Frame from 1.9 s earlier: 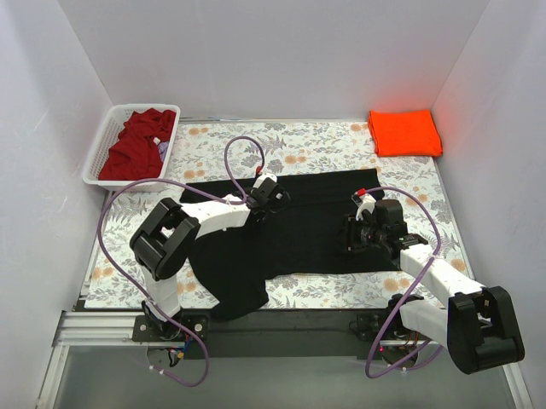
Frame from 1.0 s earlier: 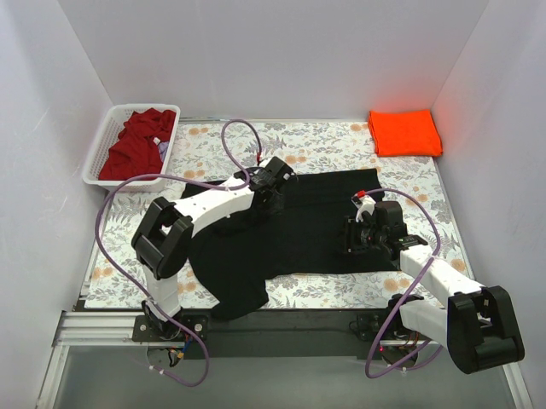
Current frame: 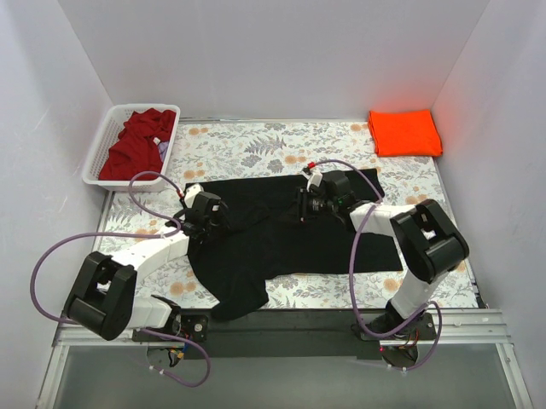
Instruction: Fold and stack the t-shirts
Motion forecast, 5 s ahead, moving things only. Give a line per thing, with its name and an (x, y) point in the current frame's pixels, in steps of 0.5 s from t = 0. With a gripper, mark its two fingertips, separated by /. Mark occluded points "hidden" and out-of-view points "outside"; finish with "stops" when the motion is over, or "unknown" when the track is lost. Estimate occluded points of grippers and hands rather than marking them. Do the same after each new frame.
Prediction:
robot's left gripper: (216, 231)/(228, 224) (217, 233)/(230, 226) (218, 233)/(231, 225) (226, 221)/(228, 220) (213, 233)/(229, 220) (216, 242)/(234, 230) (227, 237)/(235, 232) (229, 233)/(231, 232) (227, 238)/(229, 237) (219, 250)/(231, 241) (188, 204)/(199, 195)
robot's right gripper: (279, 217)/(283, 217) (267, 214)/(271, 215) (264, 214)/(268, 215) (263, 213)/(263, 213) (265, 208)/(267, 208) (266, 210)/(269, 210) (264, 209)/(267, 209) (267, 210)/(267, 210) (272, 212)/(272, 212) (276, 208)/(279, 208) (342, 176)/(345, 177)

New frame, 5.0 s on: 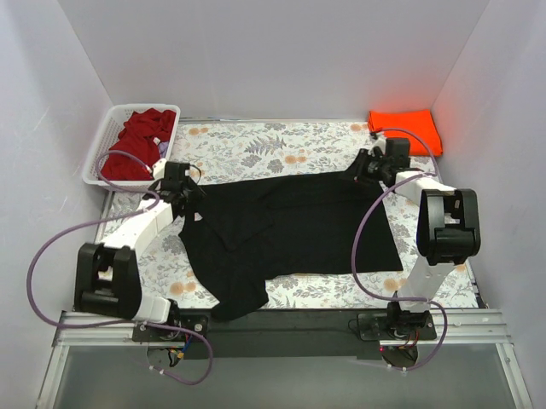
robot's left gripper: (189, 205)/(200, 196) (191, 186)/(194, 184) (191, 179)/(201, 172) (198, 190)/(215, 181) (191, 256)/(201, 248) (187, 267)/(197, 258) (192, 261)/(193, 259) stops
robot's right gripper: (339, 176)/(341, 177) (365, 182)/(367, 184) (376, 177)/(379, 179) (351, 188)/(358, 189) (346, 228)/(355, 229) (347, 229)/(355, 229) (353, 234)/(368, 236) (386, 256)/(398, 262) (392, 264)/(403, 272) (390, 266)/(399, 272) (391, 267)/(393, 268)

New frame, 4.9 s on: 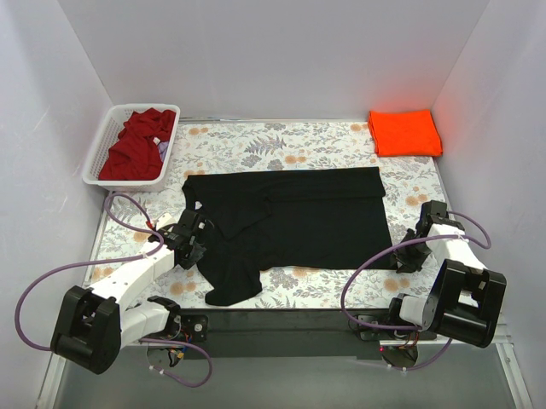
black t-shirt: (280, 226) (280, 226) (278, 223) (277, 216) (277, 209) stops
robot's left gripper: (194, 260)/(195, 258) (193, 261)/(194, 260) (192, 247)/(194, 245) (182, 233)/(184, 232) (185, 216)/(187, 214) (188, 215)/(190, 214) (188, 212)/(190, 211) (190, 214)/(192, 212) (180, 212)/(197, 198) (207, 245)/(226, 238) (215, 255)/(223, 252)
robot's right gripper: (391, 266)/(396, 270) (392, 267)/(392, 267) (392, 241)/(392, 241) (390, 231)/(390, 231) (388, 214)/(388, 214) (385, 209)/(385, 209) (383, 200)/(383, 200) (380, 204)/(380, 204) (369, 192)/(381, 199) (354, 213)/(370, 218) (349, 237)/(365, 241)

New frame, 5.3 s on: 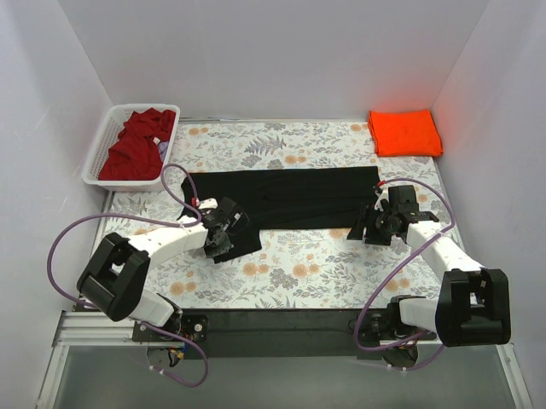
black t-shirt: (276, 204) (282, 199) (283, 197) (283, 197) (283, 197) (284, 199) (291, 215) stops
robot's left gripper: (218, 253)/(220, 252) (225, 193)/(227, 192) (222, 169)/(225, 168) (197, 192)/(215, 183) (181, 217)/(189, 211) (183, 226)/(185, 224) (181, 247)/(187, 241) (188, 224)/(195, 218) (198, 217)/(206, 211) (209, 201)/(216, 194) (214, 200)/(220, 194)
robot's right gripper: (348, 237)/(364, 240) (349, 236)/(365, 239) (348, 236)/(364, 239) (355, 221)/(368, 225) (362, 212)/(369, 216) (374, 219)/(378, 223) (384, 223)/(393, 231) (375, 210)/(381, 215) (379, 200)/(383, 205) (310, 179)/(315, 178) (256, 194)/(260, 191)

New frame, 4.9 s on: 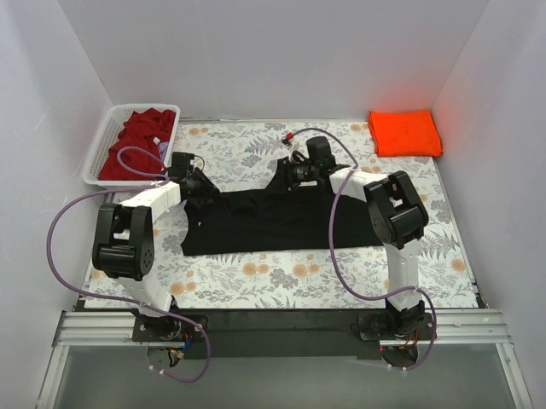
robot's left gripper: (213, 201)/(220, 194) (219, 196)/(222, 192) (221, 188)/(223, 187) (221, 185)/(222, 183) (218, 189)/(219, 187) (219, 181)/(220, 180) (226, 182)/(228, 181) (227, 182)/(228, 181) (223, 191)/(224, 190) (221, 196)/(222, 195) (215, 210)/(216, 209)
robot's right gripper: (265, 190)/(269, 188) (250, 197)/(252, 195) (252, 194)/(252, 194) (262, 188)/(262, 188) (263, 188)/(263, 188) (263, 191)/(263, 191) (267, 195)/(267, 195) (271, 194)/(271, 194) (268, 206)/(268, 206) (266, 202)/(266, 202) (268, 220)/(269, 219)

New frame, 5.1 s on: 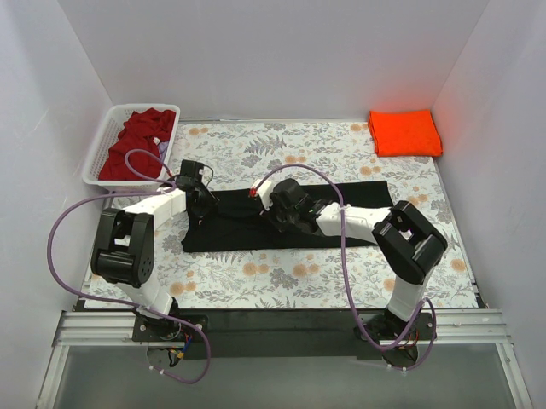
black t-shirt: (292, 217) (292, 217) (292, 217) (292, 217) (292, 217) (292, 217) (292, 214) (292, 213) (292, 213) (287, 230) (284, 229)
robot's left gripper: (215, 210)/(216, 209) (207, 195)/(213, 191) (226, 207)/(229, 206) (226, 210)/(229, 208) (226, 210)/(229, 208) (226, 210)/(228, 209) (225, 210)/(227, 209) (212, 198)/(223, 192) (205, 238)/(213, 233) (205, 188)/(214, 185) (208, 168)/(221, 163)
robot's right gripper: (268, 220)/(270, 218) (259, 202)/(263, 198) (256, 208)/(259, 207) (260, 203)/(263, 202) (254, 207)/(256, 207) (255, 217)/(256, 217) (268, 217)/(269, 217) (301, 203)/(306, 202) (332, 224)/(339, 222) (306, 272)/(313, 269) (306, 274)/(313, 271)

